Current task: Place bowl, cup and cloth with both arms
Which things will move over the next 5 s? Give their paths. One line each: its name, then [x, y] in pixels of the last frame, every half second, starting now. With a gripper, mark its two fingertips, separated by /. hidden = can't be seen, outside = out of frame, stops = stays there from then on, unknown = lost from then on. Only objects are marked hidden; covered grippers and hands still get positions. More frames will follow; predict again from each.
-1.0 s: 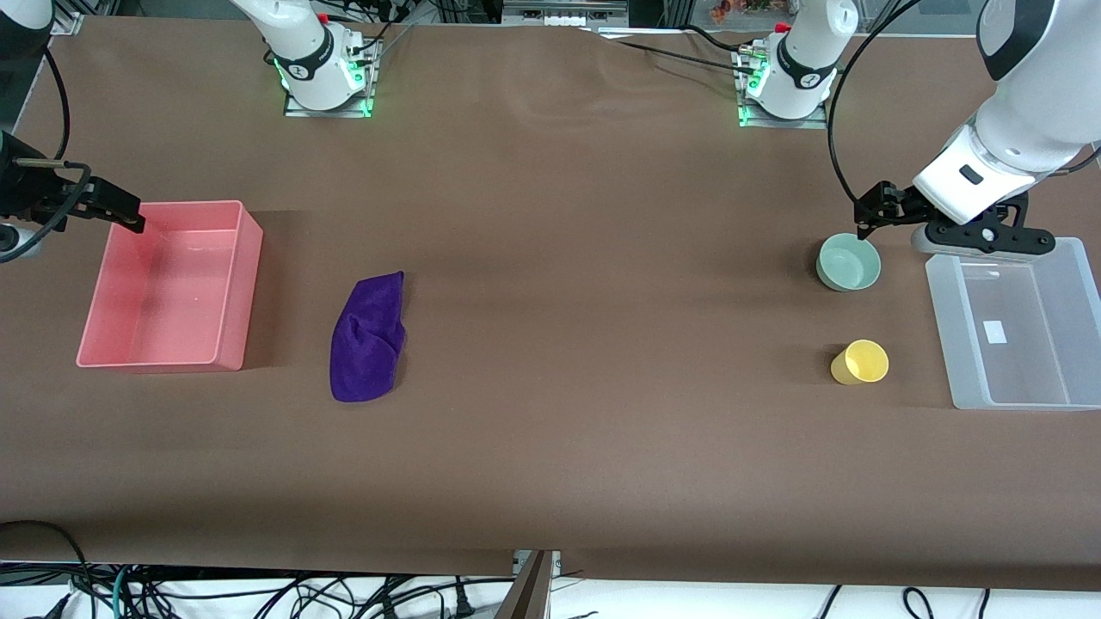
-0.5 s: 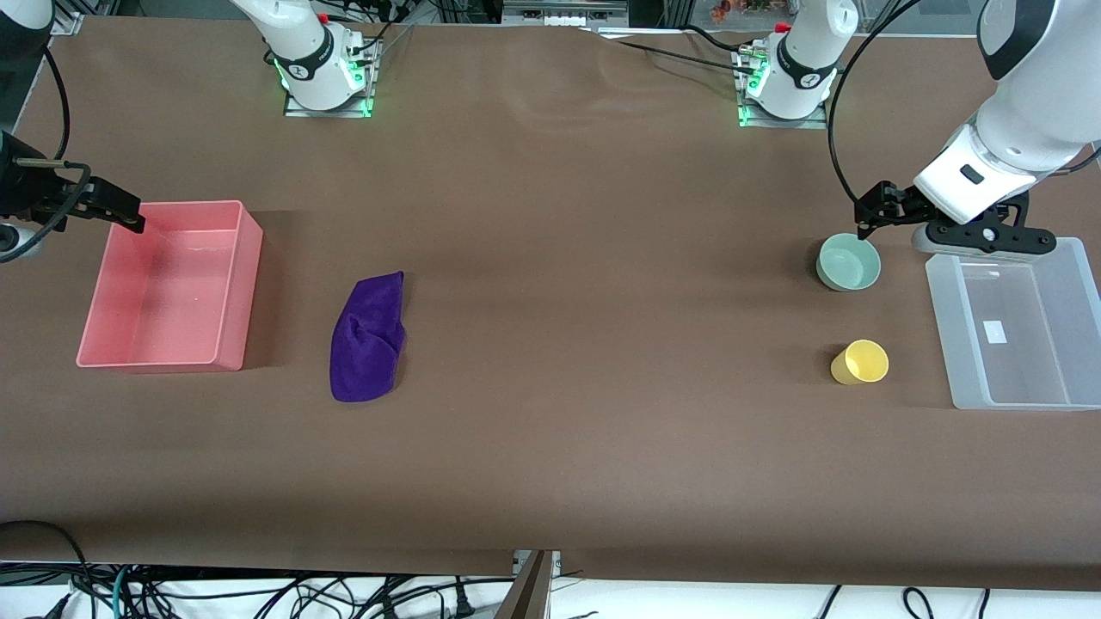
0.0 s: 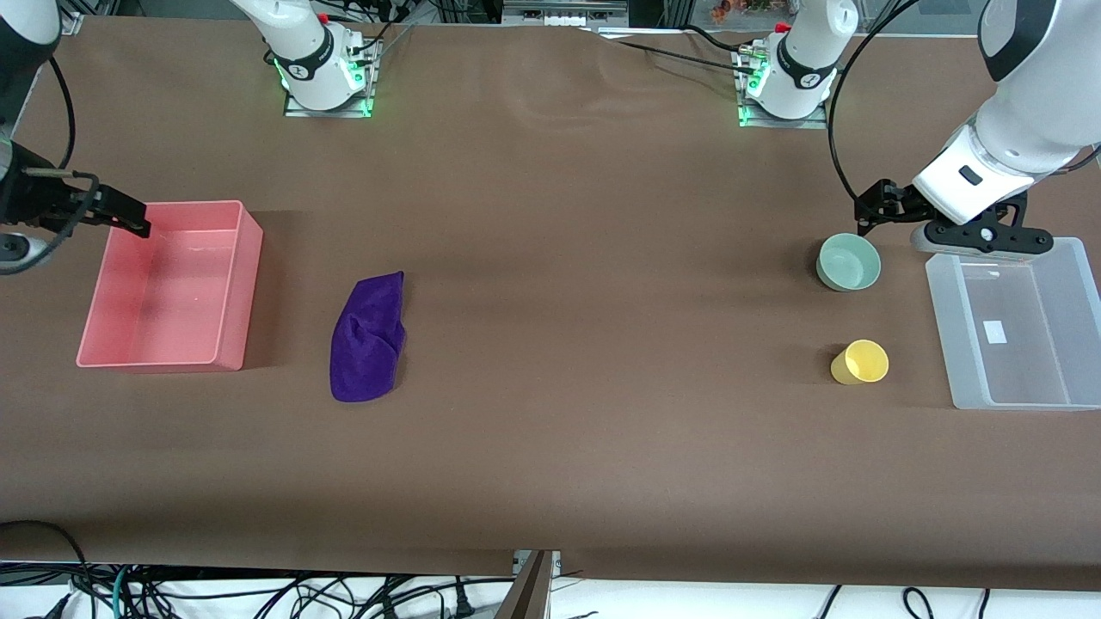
purple cloth: [368, 337] [368, 337] [368, 337] [368, 338] [368, 340] [291, 319] [170, 281] [184, 288] [197, 292] stops
green bowl: [848, 261] [848, 261] [848, 261] [848, 262] [848, 264] [879, 262] [984, 273] [1005, 304] [1006, 315] stops
robot's left gripper: [863, 229]/[928, 236] [879, 208]/[939, 222] [885, 248]/[931, 274] [849, 275]/[885, 303] [853, 283]/[863, 294] [885, 288]/[886, 289] [1011, 299]/[1013, 301] [1034, 332]/[1035, 333] [1027, 333]/[1043, 347] [1009, 317]/[1056, 349] [891, 343]/[937, 359]
robot's right gripper: [75, 231]/[146, 232] [182, 284]/[240, 279] [281, 325]/[330, 316] [332, 344]/[376, 333] [350, 341]/[366, 337] [283, 311]/[287, 310] [129, 261]/[132, 260] [148, 268]/[156, 265] [127, 276]/[174, 260] [79, 221]/[148, 211] [54, 194]/[127, 186]

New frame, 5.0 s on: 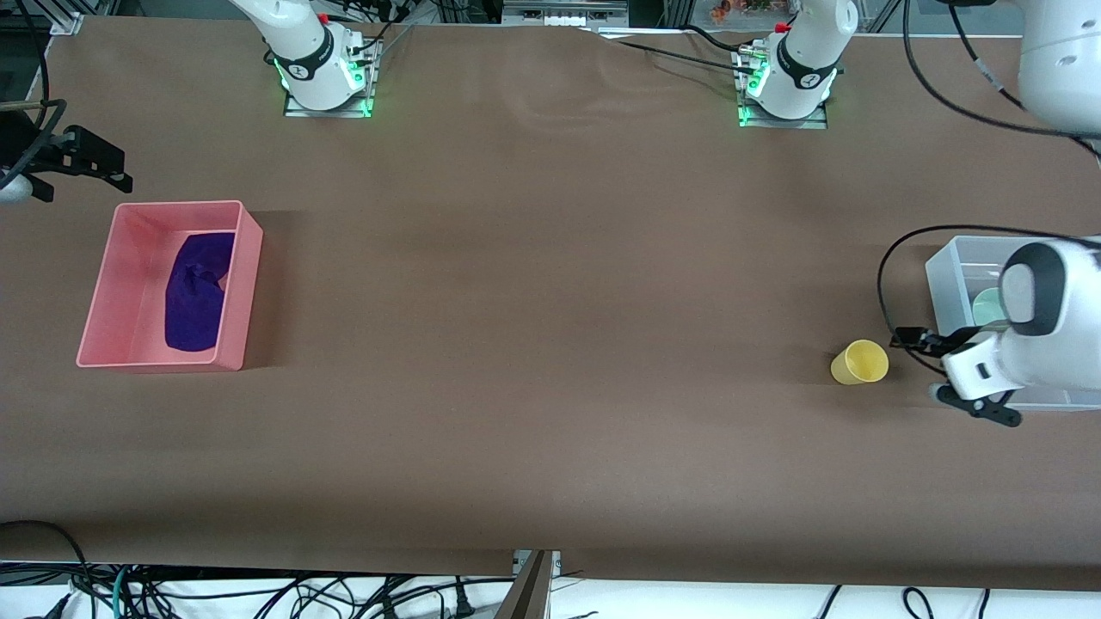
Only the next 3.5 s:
yellow cup: [860, 363] [901, 343] [941, 324] [1020, 301] [1018, 308] [1004, 313] stops
robot's left gripper: [894, 341]/[940, 358] [868, 355]/[882, 358] [894, 349]/[896, 349] [1042, 307]/[1044, 307] [1033, 313]/[1035, 314] [1020, 313]/[1054, 330] [984, 293]/[1043, 320] [923, 269]/[992, 290]

